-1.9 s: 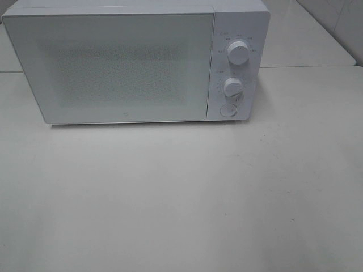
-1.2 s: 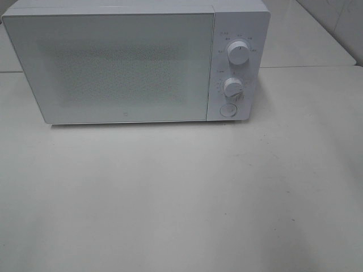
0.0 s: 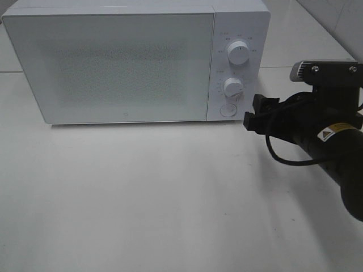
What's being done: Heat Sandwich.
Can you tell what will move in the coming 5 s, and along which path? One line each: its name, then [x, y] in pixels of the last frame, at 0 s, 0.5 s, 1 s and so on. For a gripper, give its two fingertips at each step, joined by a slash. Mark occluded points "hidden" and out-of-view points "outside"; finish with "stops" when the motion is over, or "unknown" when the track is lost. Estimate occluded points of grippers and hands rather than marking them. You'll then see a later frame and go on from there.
black robot gripper: [248, 119]/[258, 105] [224, 135]/[235, 122] [220, 136]/[229, 127] [226, 119]/[231, 124] [230, 125]/[234, 130] [235, 130]/[237, 137] [235, 125]/[236, 131] [233, 115]/[234, 121] [231, 108]/[231, 114] stops

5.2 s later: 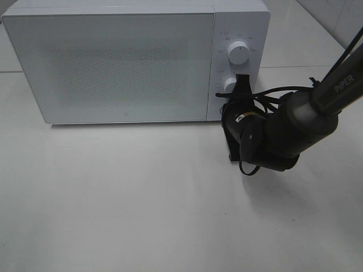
white microwave door: [112, 69] [112, 69] [105, 86] [79, 118] [65, 130] stops
black robot gripper: [228, 108]/[229, 113] [227, 107]/[228, 112] [227, 106]/[227, 111] [227, 105]/[227, 110] [228, 105]/[228, 111] [227, 114]/[227, 119] [218, 121]/[220, 126] [215, 116]/[226, 150] [231, 131]/[242, 163] [252, 152]/[260, 172] [269, 163]/[275, 174]

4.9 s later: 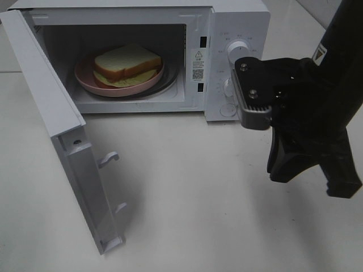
black robot gripper: [269, 169]/[275, 179] [271, 134]/[262, 153] [275, 129]/[261, 148] [246, 128]/[233, 143] [210, 112]/[200, 125] [181, 102]/[172, 115] [165, 97]/[157, 109] [152, 96]/[146, 110] [146, 91]/[143, 107] [142, 88]/[140, 104] [141, 90]/[141, 100]

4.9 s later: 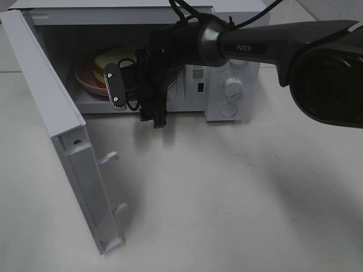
pink plate with sandwich: [120, 72] [127, 71] [132, 72] [133, 74] [130, 76] [128, 78] [140, 86] [168, 94] [206, 105] [250, 104] [296, 98]
black robot gripper: [142, 88]/[141, 103] [143, 90]/[143, 95] [149, 90]/[149, 95] [153, 93]/[153, 98] [155, 95]/[155, 99] [159, 97]/[159, 102] [173, 109]/[173, 115] [199, 128]/[200, 135] [234, 142]/[238, 153] [273, 146]/[279, 160] [315, 142]/[316, 156]

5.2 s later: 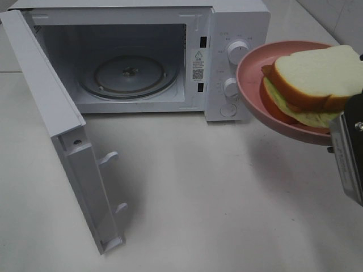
pink plate with sandwich: [315, 94] [355, 100] [360, 99] hidden hidden hidden hidden [360, 195] [360, 194] [359, 190] [358, 186]
black robot gripper: [332, 136]/[328, 150] [358, 135]/[357, 146] outside outside [361, 165]/[361, 176] [353, 170]/[352, 180] [344, 184]/[342, 193] [340, 189]/[334, 199] [342, 186]/[327, 204] [342, 181]/[325, 201] [344, 171]/[332, 184]

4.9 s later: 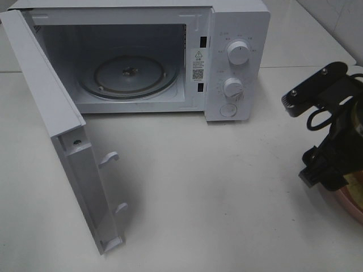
black robot gripper: [344, 173]/[333, 188] [348, 156]/[324, 159] outside outside outside outside outside outside outside outside outside

